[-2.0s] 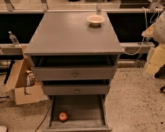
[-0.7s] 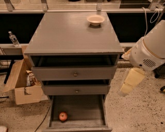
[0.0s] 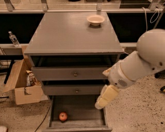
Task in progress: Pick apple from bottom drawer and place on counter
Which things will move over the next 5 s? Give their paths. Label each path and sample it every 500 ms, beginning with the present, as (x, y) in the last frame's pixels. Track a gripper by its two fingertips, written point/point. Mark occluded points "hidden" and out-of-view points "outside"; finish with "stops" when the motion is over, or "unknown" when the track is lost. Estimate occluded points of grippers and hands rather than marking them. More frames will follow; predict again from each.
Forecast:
white gripper with yellow fingers: (97, 107)/(103, 73) (80, 114)/(88, 84) (77, 115)/(86, 86) (75, 115)/(83, 88) (74, 116)/(80, 91) (72, 119)/(77, 95) (70, 120)/(73, 98) (71, 120)/(74, 99) (72, 121)/(74, 101) (70, 122)/(73, 102) (69, 122)/(72, 102)

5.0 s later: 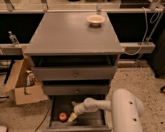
red apple: (63, 117) (63, 117) (63, 117) (63, 117) (63, 117) (63, 116) (63, 115) (64, 115) (68, 113) (75, 109) (81, 105)
white gripper with yellow fingers: (69, 122)/(72, 102) (67, 120)/(70, 102) (66, 121)/(69, 102) (65, 122)/(67, 103) (63, 123)/(65, 104) (62, 122)/(64, 106) (61, 120)/(62, 110) (62, 120)/(62, 110) (67, 118)/(66, 107) (73, 115)/(72, 103) (80, 111)/(78, 98)

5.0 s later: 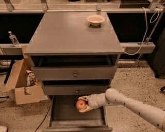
red apple: (81, 105) (83, 104) (88, 101) (93, 91) (94, 87) (89, 73) (82, 58) (80, 51) (71, 35) (70, 33) (68, 31)
white gripper with yellow fingers: (80, 111)/(78, 98) (81, 110)/(80, 97) (86, 107)/(85, 94) (90, 98)/(90, 84) (91, 95)/(91, 79) (86, 80)/(86, 65) (79, 65)/(79, 49) (75, 58)/(76, 42) (67, 42)/(68, 27) (65, 39)/(67, 25) (62, 36)/(66, 23)

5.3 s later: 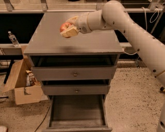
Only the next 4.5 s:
red apple: (67, 30) (68, 26) (72, 24) (74, 26) (76, 28) stops
white gripper with yellow fingers: (61, 34)/(65, 22) (62, 28)/(67, 19) (65, 25)/(70, 19) (67, 26)/(73, 21) (69, 26)/(75, 22) (69, 26)/(75, 23) (70, 27)/(75, 23) (68, 28)/(75, 21) (69, 26)/(78, 18) (71, 23)/(81, 15)

